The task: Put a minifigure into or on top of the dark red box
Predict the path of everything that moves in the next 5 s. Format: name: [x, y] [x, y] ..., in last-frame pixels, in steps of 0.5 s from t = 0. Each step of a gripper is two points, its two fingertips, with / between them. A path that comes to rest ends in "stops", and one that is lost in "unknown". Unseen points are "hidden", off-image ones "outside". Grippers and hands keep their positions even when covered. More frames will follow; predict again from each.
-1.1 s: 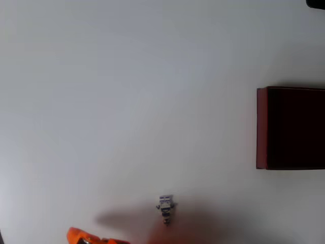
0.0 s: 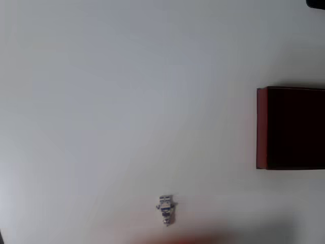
white and blue minifigure: [166, 209] [166, 209] [166, 209] [166, 209] hidden hidden hidden hidden hidden hidden [159, 178]
orange robot gripper: outside outside [126, 182]/[108, 203] [155, 207]/[139, 212] [173, 207]/[155, 208] [179, 201]/[159, 204] [180, 202]/[159, 205] [182, 204]/[160, 206] [178, 197]/[157, 200] [173, 189]/[154, 193] [168, 181]/[151, 186]

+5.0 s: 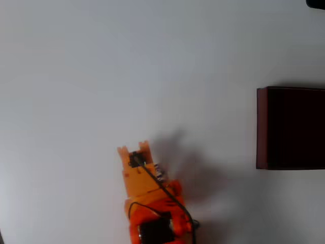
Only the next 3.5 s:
white and blue minifigure: [159, 178] [156, 178] [154, 178] hidden [275, 142] [284, 131] [284, 128] [282, 129]
orange robot gripper: [168, 181]/[151, 186] [162, 180]/[149, 185] [158, 180]/[148, 185] [188, 170]/[177, 175] [266, 147]/[256, 150] [292, 130]/[280, 134] [196, 161]/[176, 181] [98, 195]/[71, 231]

